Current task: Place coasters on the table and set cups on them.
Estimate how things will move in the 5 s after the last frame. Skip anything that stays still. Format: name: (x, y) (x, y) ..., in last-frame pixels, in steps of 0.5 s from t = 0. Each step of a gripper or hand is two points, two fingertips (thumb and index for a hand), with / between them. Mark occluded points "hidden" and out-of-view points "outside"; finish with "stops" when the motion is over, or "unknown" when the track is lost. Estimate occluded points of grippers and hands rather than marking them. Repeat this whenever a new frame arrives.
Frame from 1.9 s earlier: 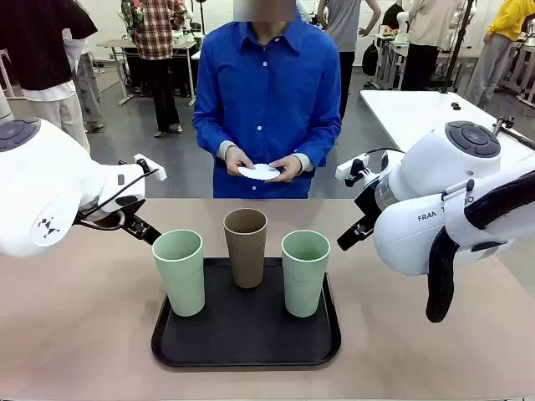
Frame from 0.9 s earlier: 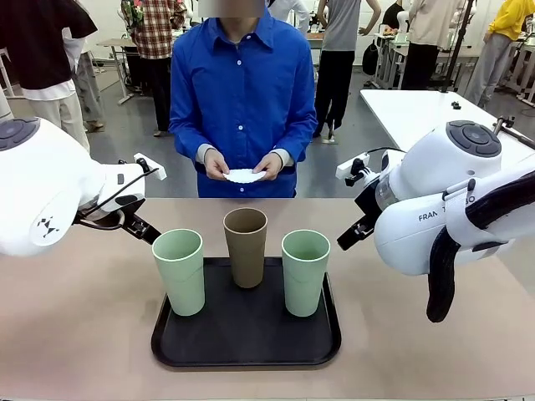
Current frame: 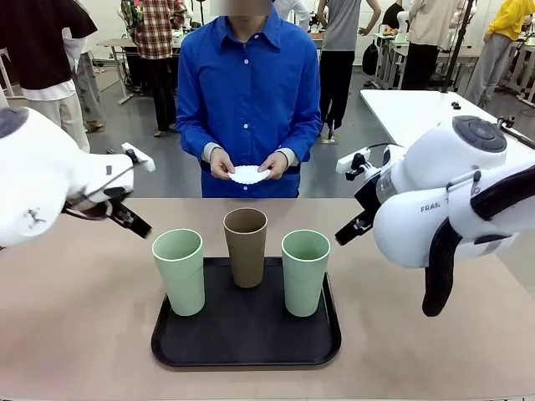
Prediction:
white scalloped coaster: (249, 174) (248, 175) (248, 175) (249, 174) (249, 174) (250, 173) (246, 171) (243, 168) (239, 166) (249, 203) (255, 225)
white scalloped coaster: (249, 175) (248, 176) (248, 175) (249, 175) (249, 174) (250, 174) (256, 164) (262, 154) (268, 145) (265, 142) (258, 147)
hand on the left: (234, 172)/(235, 178) (232, 173)/(234, 179) (232, 172)/(234, 178) (233, 172)/(235, 178) (233, 172)/(235, 177) (233, 171)/(236, 177) (231, 170)/(234, 176) (229, 169)/(233, 174) (227, 168)/(232, 173) (235, 198)/(233, 204) (239, 203)/(235, 210)
hand on the right: (258, 170)/(263, 178) (257, 171)/(263, 179) (257, 170)/(262, 178) (257, 169)/(263, 178) (258, 169)/(263, 177) (258, 169)/(263, 177) (264, 160)/(264, 168) (269, 152)/(264, 159) (275, 144)/(265, 150) (273, 141)/(262, 147) (268, 144)/(257, 151)
robot's left gripper: (149, 237)/(122, 218) (128, 210)/(98, 189) (109, 224)/(77, 199) (114, 220)/(82, 202) (89, 176)/(79, 201) (50, 183)/(47, 221) stops
robot's right gripper: (368, 223)/(340, 241) (394, 214)/(363, 236) (418, 236)/(384, 266) (413, 234)/(377, 255) (446, 214)/(433, 189) (485, 234)/(495, 191) (493, 258)/(500, 217) stops

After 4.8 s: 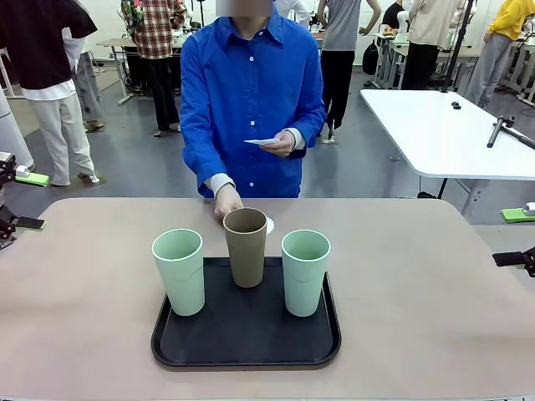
white scalloped coaster: (262, 141) (252, 155) (240, 165) (233, 165) (235, 164) (241, 163) (246, 163) (250, 163) stops
hand on the left: (241, 216)/(234, 223) (236, 182)/(237, 190) (231, 163)/(232, 172) (226, 163)/(224, 171) (228, 162)/(227, 170) (232, 161)/(233, 169) (236, 160)/(237, 168) (238, 161)/(240, 168) stops
hand on the right: (272, 140)/(260, 146) (262, 152)/(252, 159) (250, 162)/(243, 169) (243, 163)/(236, 170) (246, 162)/(238, 169) (253, 161)/(245, 168) (257, 160)/(251, 168) (260, 161)/(255, 169) stops
robot's right gripper: (495, 260)/(502, 219) (495, 260)/(501, 219) (495, 260)/(501, 219) (495, 260)/(501, 219) (495, 260)/(501, 219) (494, 261)/(501, 220) (460, 241)/(468, 232) (402, 236)/(413, 257) (369, 213)/(370, 243) (367, 213)/(368, 243) (371, 204)/(373, 233)

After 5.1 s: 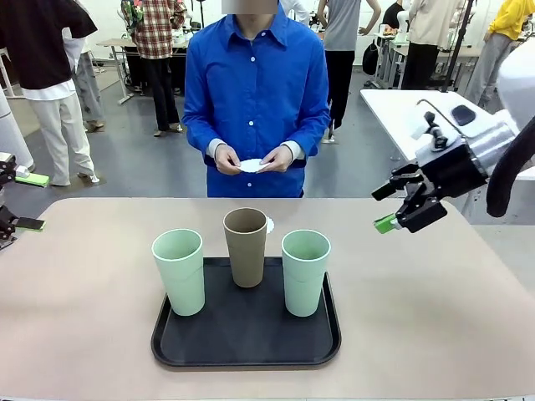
robot's right gripper: (374, 200)/(376, 229) (388, 213)/(399, 239) (384, 236)/(405, 267) (383, 240)/(404, 273) (383, 241)/(404, 273) (367, 256)/(386, 289) (351, 267)/(366, 299) (337, 276)/(349, 306) (333, 274)/(344, 303) stops

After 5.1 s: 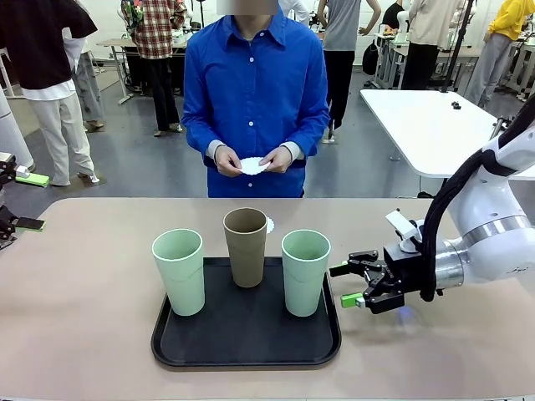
light green cup: (304, 272) (304, 272) (303, 272) (303, 272) (303, 272) (301, 270) (299, 267) (299, 247) (298, 202) (293, 175) (294, 165)
robot's right gripper: (330, 274)/(340, 301) (317, 274)/(325, 301) (313, 274)/(320, 302) (309, 269)/(316, 295) (299, 274)/(307, 301) (293, 272)/(299, 298) (285, 282)/(287, 287) (288, 267)/(294, 289) (290, 207)/(292, 225) (287, 189)/(283, 204) (288, 183)/(285, 198)

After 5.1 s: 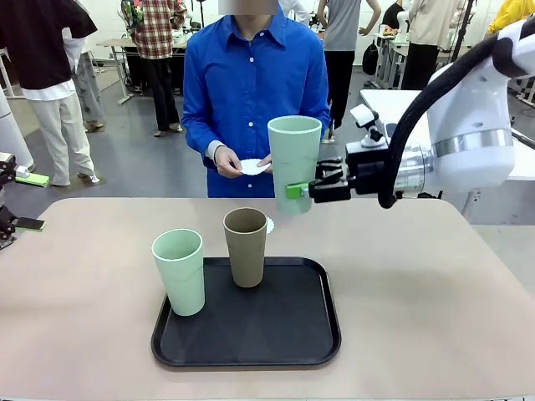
light green cup: (294, 162) (289, 139) (272, 157) (271, 160) (271, 160) (271, 160) (271, 161) (264, 173) (262, 181) (259, 186) (256, 190)
robot's right gripper: (289, 175)/(287, 189) (283, 154)/(284, 164) (266, 171)/(268, 180) (265, 171)/(265, 182) (264, 171)/(265, 182) (265, 171)/(265, 181) (265, 172)/(266, 183) (259, 182)/(261, 194) (256, 192)/(258, 203) (250, 200)/(252, 211) (251, 200)/(252, 212)

